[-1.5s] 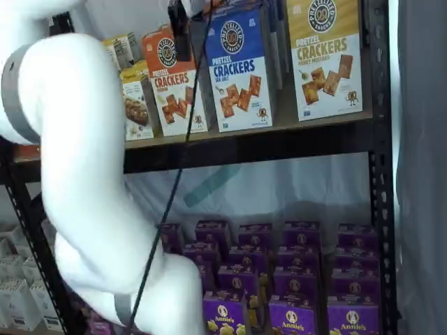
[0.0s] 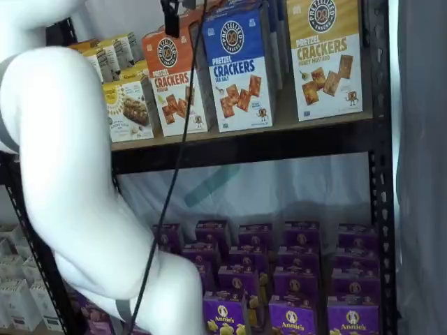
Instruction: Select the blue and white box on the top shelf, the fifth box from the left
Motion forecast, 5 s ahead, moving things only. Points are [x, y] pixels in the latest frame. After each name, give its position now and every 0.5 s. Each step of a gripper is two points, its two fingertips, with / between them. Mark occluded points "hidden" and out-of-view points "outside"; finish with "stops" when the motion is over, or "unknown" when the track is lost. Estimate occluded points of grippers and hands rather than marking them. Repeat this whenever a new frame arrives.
blue and white pretzel cracker box: [240, 69] [240, 69] [240, 69] [240, 69] [240, 69] [240, 69] [239, 69] [239, 70] [239, 70] [235, 69] [230, 67]
robot gripper: [172, 36]/[190, 8] [183, 36]/[200, 9] [194, 36]/[210, 10] [205, 37]/[220, 12] [213, 43]/[228, 19] [218, 48]/[230, 27] [219, 49]/[230, 33] [219, 49]/[228, 36] [219, 49]/[227, 39] [216, 47]/[224, 38] [211, 44]/[220, 35]

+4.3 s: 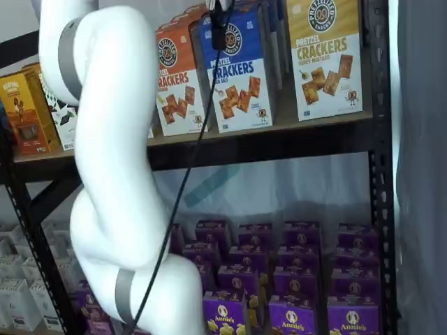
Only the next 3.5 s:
blue and white pretzel cracker box: [238, 70] [230, 68] [230, 67] [229, 68] [226, 71] [221, 78] [217, 87] [216, 95]
robot gripper: [219, 49]/[227, 39] [212, 45]/[220, 36] [211, 43]/[219, 34] [209, 43]/[217, 34] [205, 46]/[213, 37] [198, 51]/[207, 42] [193, 60]/[202, 51] [192, 70]/[201, 60]

